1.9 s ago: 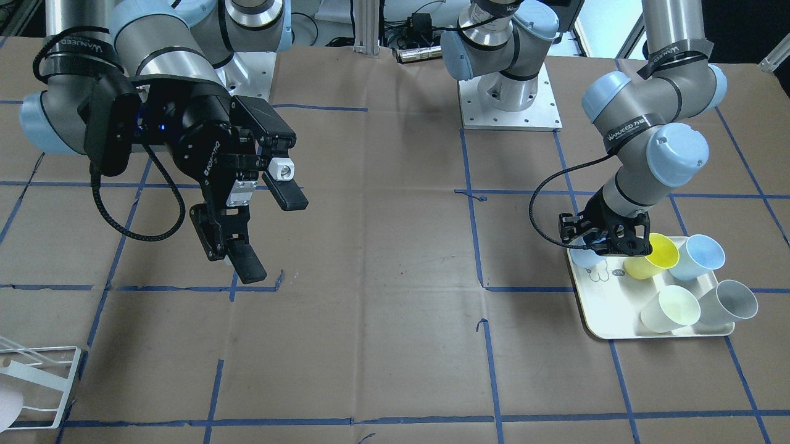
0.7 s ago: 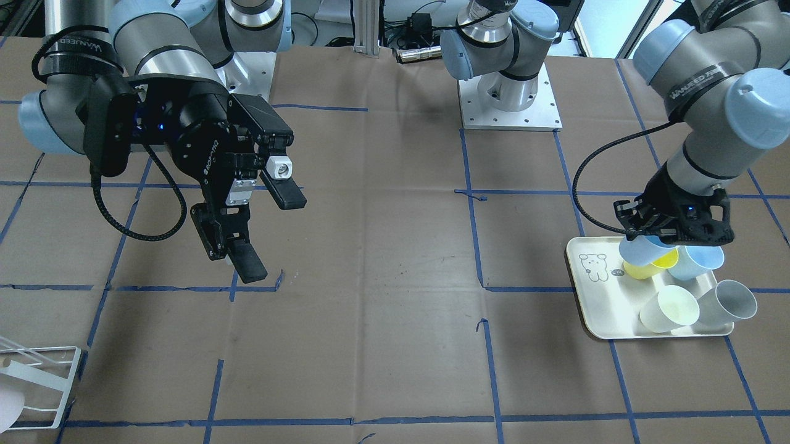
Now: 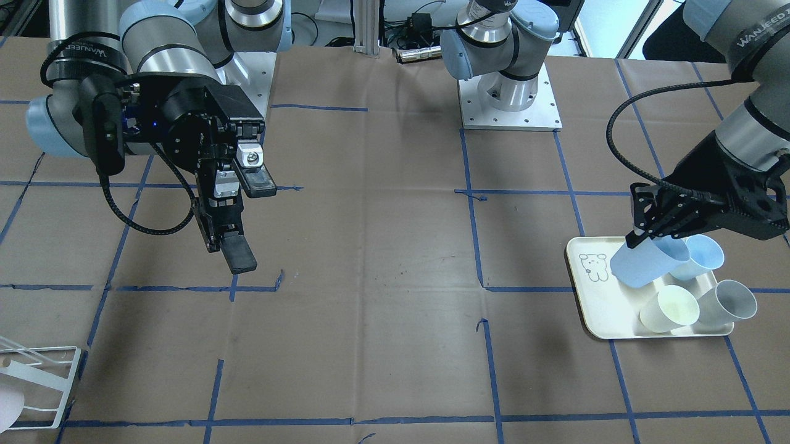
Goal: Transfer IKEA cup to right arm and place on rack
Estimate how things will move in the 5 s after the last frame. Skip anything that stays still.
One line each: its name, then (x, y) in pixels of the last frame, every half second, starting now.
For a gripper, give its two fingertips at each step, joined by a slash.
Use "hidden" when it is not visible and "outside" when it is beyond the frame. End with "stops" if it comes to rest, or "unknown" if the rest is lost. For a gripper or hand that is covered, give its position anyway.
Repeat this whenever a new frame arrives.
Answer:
light blue plastic cup: (647, 261) (607, 275) (567, 288) (512, 293) (457, 297) (423, 300) (403, 303) (387, 303) (379, 298) (372, 294) (371, 293)
robot's left gripper: (631, 245)/(629, 244) (589, 252)/(587, 251) (557, 260)/(556, 258) (510, 268)/(509, 265) (446, 267)/(445, 265) (424, 282)/(422, 279) (390, 283)/(389, 280) (382, 277)/(381, 274) (378, 274)/(377, 272) (367, 268)/(366, 265) (365, 266)/(364, 264)
robot's right gripper: (261, 193)/(246, 265) (258, 207)/(257, 262) (276, 214)/(282, 258) (280, 229)/(295, 258) (289, 246)/(303, 262) (300, 260)/(311, 266) (304, 266)/(314, 268) (323, 262)/(329, 266) (353, 288)/(354, 289) (363, 307)/(362, 307) (364, 310)/(363, 309)

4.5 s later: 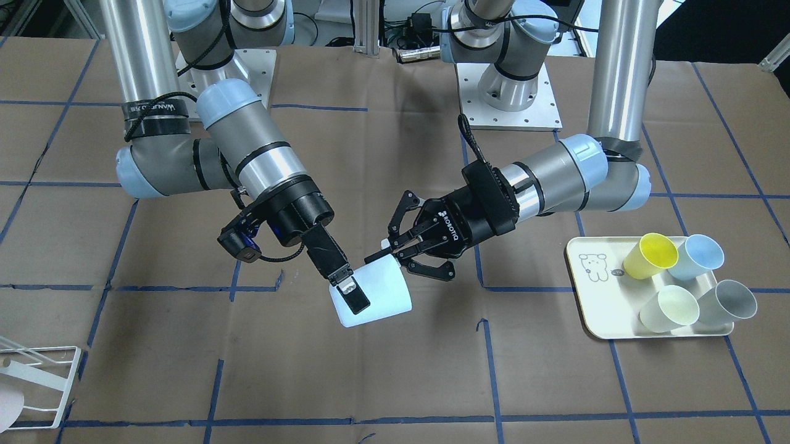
light blue plastic cup: (372, 294) (371, 293) (370, 293) (369, 292) (369, 291) (370, 289) (371, 287) (348, 296) (307, 314) (267, 331) hidden
robot's left gripper: (367, 267)/(366, 265) (365, 266)/(364, 264) (365, 266)/(364, 264) (365, 265)/(364, 263) (365, 265)/(364, 263) (365, 265)/(364, 263) (367, 268)/(361, 257) (391, 287)/(363, 230) (442, 302)/(407, 240) (483, 320)/(441, 263) (532, 336)/(482, 302)
robot's right gripper: (363, 308)/(362, 307) (364, 310)/(363, 308) (363, 306)/(362, 304) (363, 301)/(362, 301) (364, 304)/(363, 303) (365, 306)/(364, 305) (368, 304)/(367, 304) (367, 304)/(366, 304) (347, 314)/(347, 314) (287, 336)/(272, 346) (182, 370)/(143, 382)

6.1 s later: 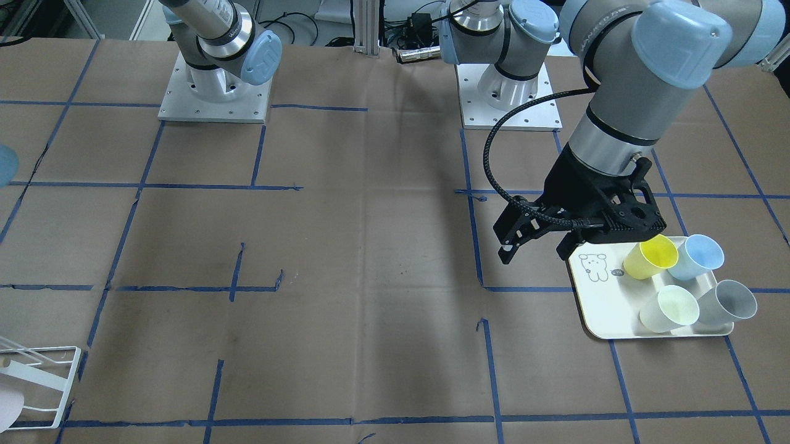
robot's left gripper: (559, 257)/(506, 260) (583, 220)/(527, 228) (591, 211)/(532, 214) (589, 214)/(530, 211) (595, 202)/(534, 199) (579, 199)/(521, 195) (578, 190)/(520, 186) (586, 190)/(528, 187) stops

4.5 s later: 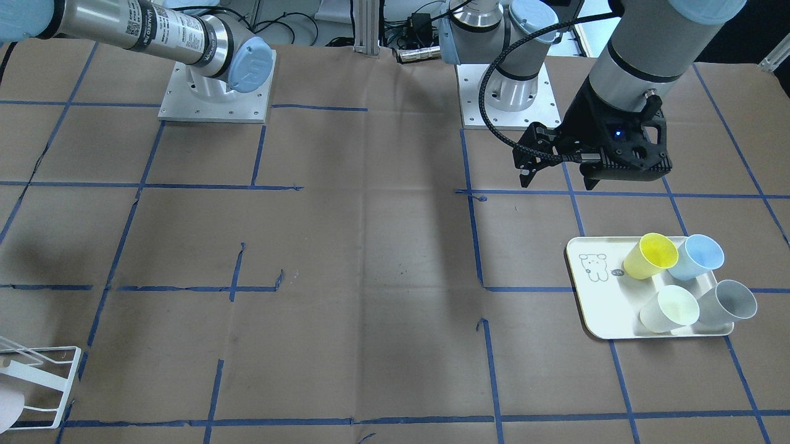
robot's right gripper: outside outside outside outside outside outside (49, 325)/outside (169, 246)/(104, 260) (251, 175)/(191, 190) (269, 138)/(211, 148) (259, 131)/(199, 139)

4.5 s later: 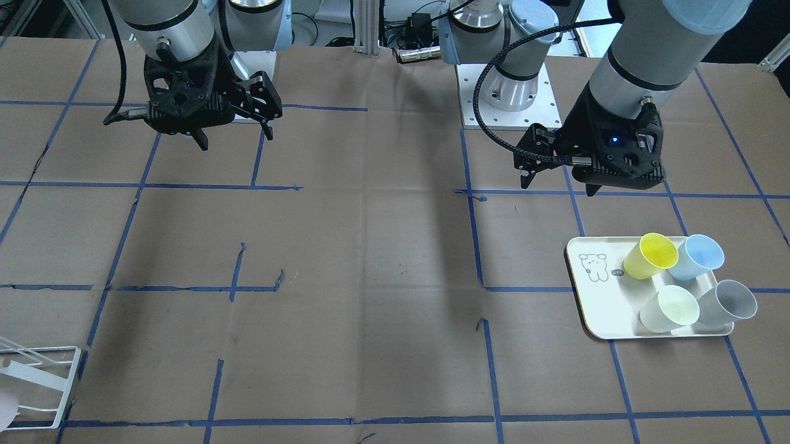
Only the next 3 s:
robot's right gripper: (269, 137)/(210, 147) (258, 131)/(198, 139) (241, 131)/(181, 135) (229, 133)/(167, 134) stops

